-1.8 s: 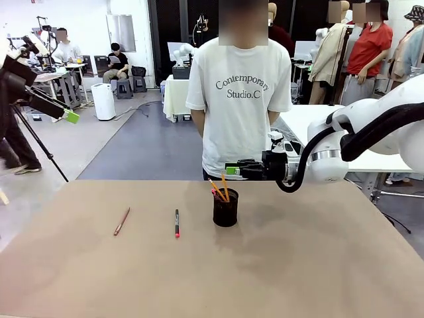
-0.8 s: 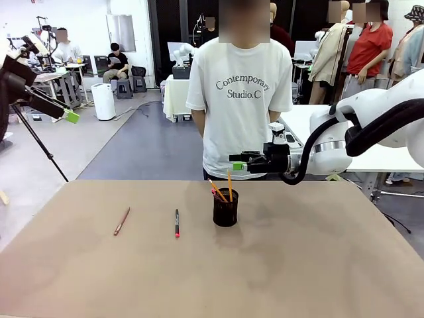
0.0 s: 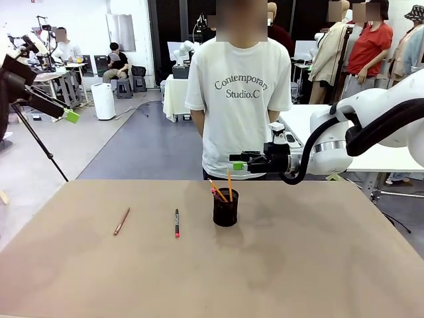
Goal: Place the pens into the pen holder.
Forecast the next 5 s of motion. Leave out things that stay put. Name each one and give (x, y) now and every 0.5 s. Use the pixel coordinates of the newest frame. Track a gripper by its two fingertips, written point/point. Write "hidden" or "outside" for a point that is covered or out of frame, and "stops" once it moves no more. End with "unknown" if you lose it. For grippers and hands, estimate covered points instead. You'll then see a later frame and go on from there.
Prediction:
robot's left gripper: (76, 119)/(65, 108) (76, 119)/(65, 108) (76, 119)/(65, 108) (76, 119)/(65, 108) (76, 119)/(65, 108) (76, 119)/(65, 108) (75, 119)/(65, 108) (75, 119)/(65, 108) (75, 121)/(64, 109) (67, 147)/(47, 133) (115, 169)/(94, 163)
robot's right gripper: (229, 159)/(232, 166) (229, 159)/(232, 166) (236, 152)/(245, 157) (266, 128)/(282, 135) (300, 108)/(313, 116) (324, 92)/(329, 103) (336, 100)/(336, 111) (339, 112)/(339, 125) stops

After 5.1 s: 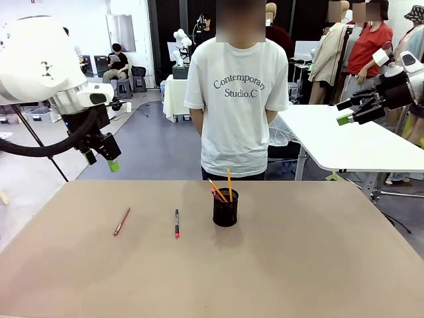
rose-pink pen: (122, 221) (122, 221) (122, 221) (122, 221) (122, 221) (122, 221) (122, 221) (122, 222) (122, 222) (124, 215) (136, 193)
robot's left gripper: (115, 170)/(94, 163) (111, 171)/(86, 165) (130, 194)/(102, 190) (134, 206)/(110, 202) (138, 216)/(114, 213) (138, 218)/(114, 215) (140, 215)/(116, 212) (134, 218)/(122, 217) (129, 218)/(127, 218) (127, 217)/(125, 217) (139, 187)/(137, 187)

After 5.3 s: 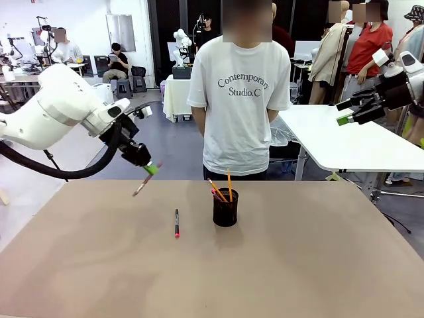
rose-pink pen: (148, 179) (165, 170) (187, 160) (217, 156) (232, 162) (231, 177) (230, 191) (229, 202) stops
robot's left gripper: (156, 172)/(155, 172) (184, 153)/(183, 153) (187, 152)/(185, 152) (222, 148)/(221, 147) (236, 152)/(235, 151) (236, 160)/(235, 159) (233, 170)/(229, 168) (233, 168)/(224, 163) (231, 169)/(221, 162) stops

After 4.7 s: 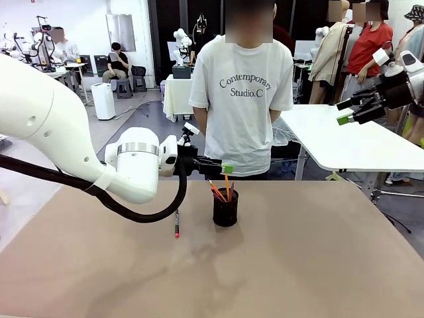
robot's left gripper: (231, 169)/(221, 162) (226, 169)/(216, 163) (195, 174)/(183, 166) (165, 204)/(147, 193) (183, 196)/(161, 189) (181, 196)/(159, 189) (176, 211)/(150, 207) (189, 215)/(164, 215) (189, 211)/(164, 211) (186, 216)/(162, 214) (182, 218)/(165, 217)

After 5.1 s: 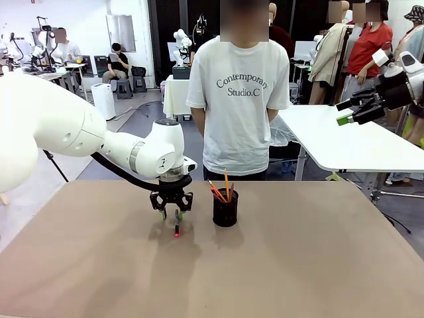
black marker with red cap: (177, 223) (171, 225) (171, 220) (175, 202) (194, 167) (203, 163) (212, 160) (227, 154) (233, 164) (230, 178) (231, 193)
robot's left gripper: (181, 218)/(165, 217) (175, 219)/(170, 218) (172, 220)/(168, 220) (177, 201)/(172, 202) (200, 158)/(196, 161) (212, 143)/(209, 144) (217, 144)/(213, 146) (230, 142)/(227, 143) (236, 151)/(233, 150) (235, 166)/(232, 165) (233, 175)/(229, 174)

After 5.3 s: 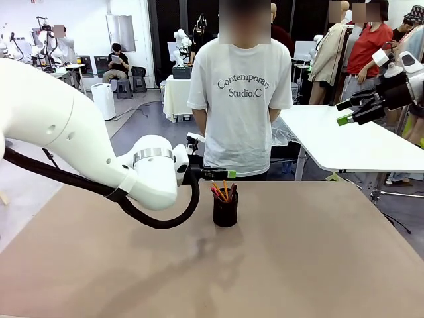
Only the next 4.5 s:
robot's left gripper: (234, 173)/(225, 171) (229, 167)/(215, 161) (207, 176)/(195, 168) (179, 173)/(173, 161) (169, 151)/(163, 139) (171, 155)/(166, 143) (170, 154)/(165, 142) (159, 144)/(154, 133) (156, 137)/(151, 127) (150, 129)/(146, 120)

